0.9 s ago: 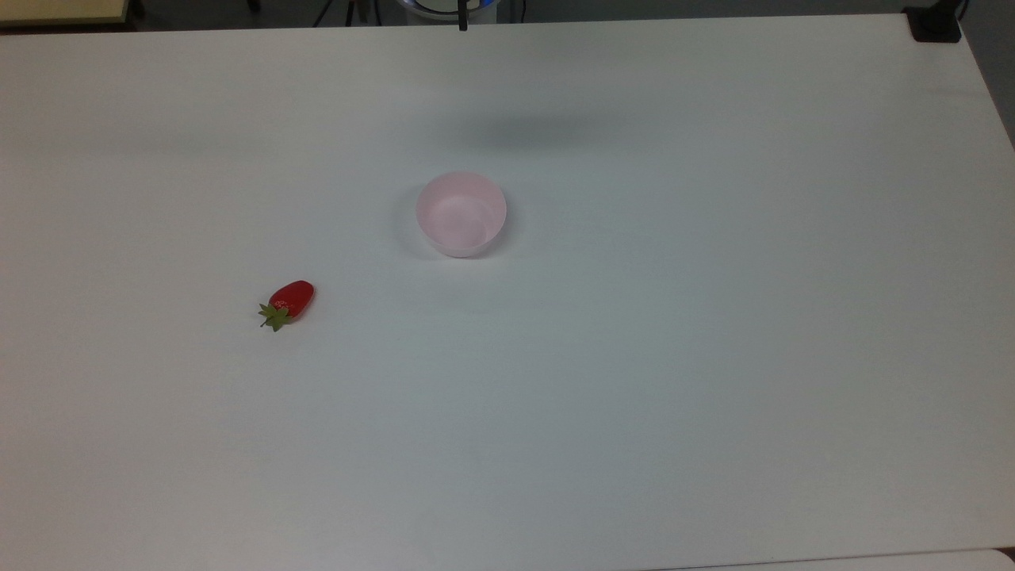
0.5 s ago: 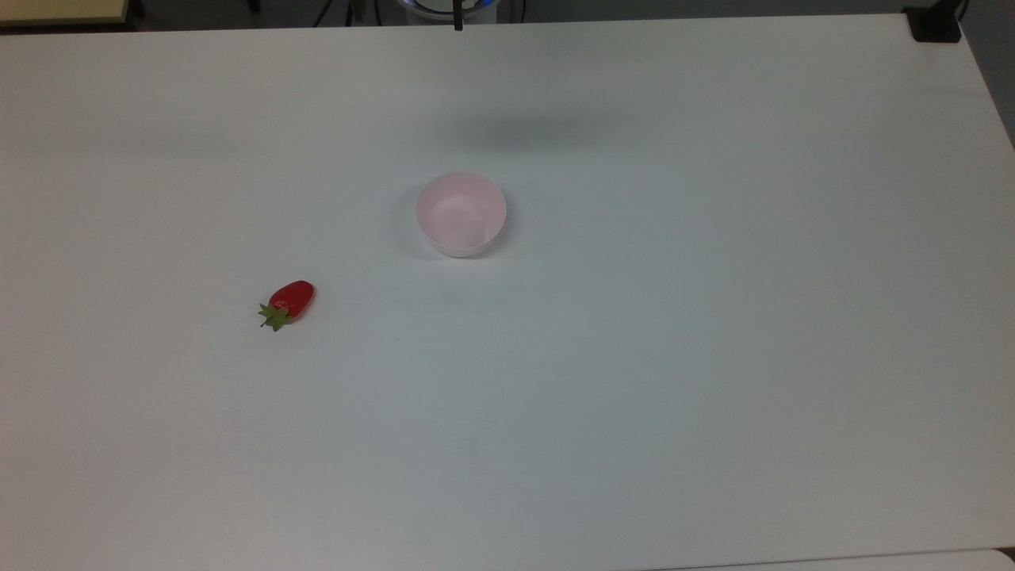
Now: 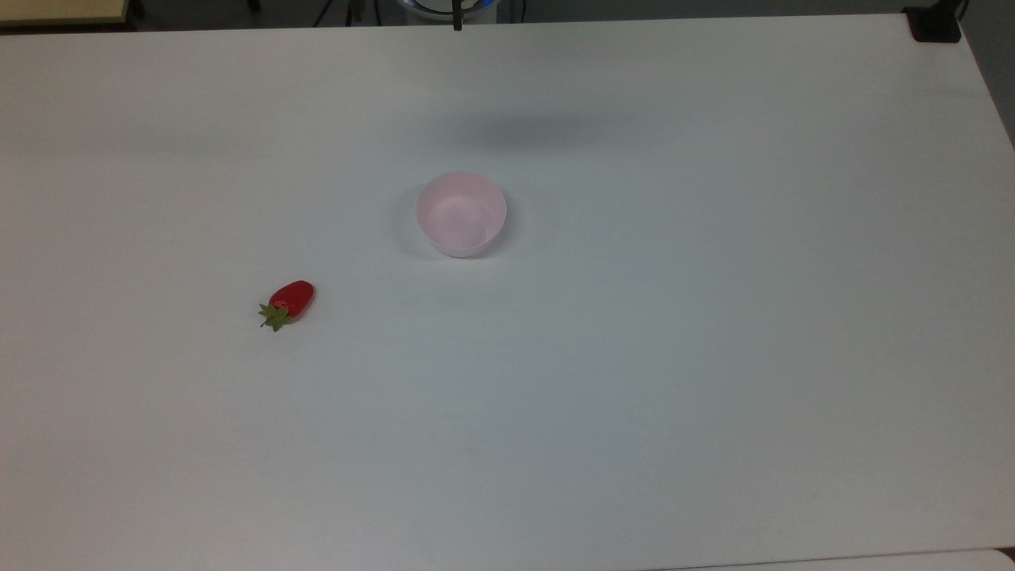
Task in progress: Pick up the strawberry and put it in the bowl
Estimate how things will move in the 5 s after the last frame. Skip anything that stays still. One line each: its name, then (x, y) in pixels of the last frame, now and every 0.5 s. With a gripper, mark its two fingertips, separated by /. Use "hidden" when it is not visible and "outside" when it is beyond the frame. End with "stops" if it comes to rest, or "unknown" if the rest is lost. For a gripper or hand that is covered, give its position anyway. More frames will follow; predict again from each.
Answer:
red strawberry: (289, 303) (289, 303) (289, 303) (289, 303) (289, 303) (289, 303) (289, 303) (287, 303) (281, 301) (291, 285) (357, 242)
gripper: (370, 9)/(465, 19) (370, 10)/(465, 19) (345, 35)/(437, 46) (285, 110)/(371, 128) (245, 188)/(315, 214) (258, 257)/(311, 286) (265, 282)/(308, 307) (264, 292)/(305, 316) (264, 297)/(293, 312) (267, 287)/(298, 299) (356, 230)/(392, 235)

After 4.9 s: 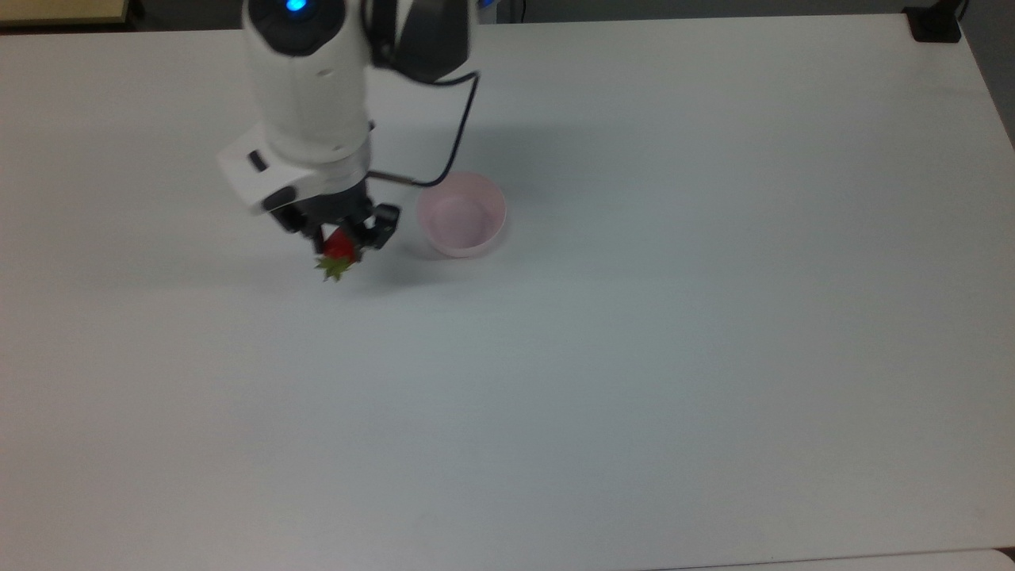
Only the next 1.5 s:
red strawberry: (338, 251) (428, 212) (453, 208) (449, 211)
gripper: (330, 245)/(365, 252) (423, 207)/(456, 209) (441, 205)/(474, 205) (425, 200)/(491, 200)

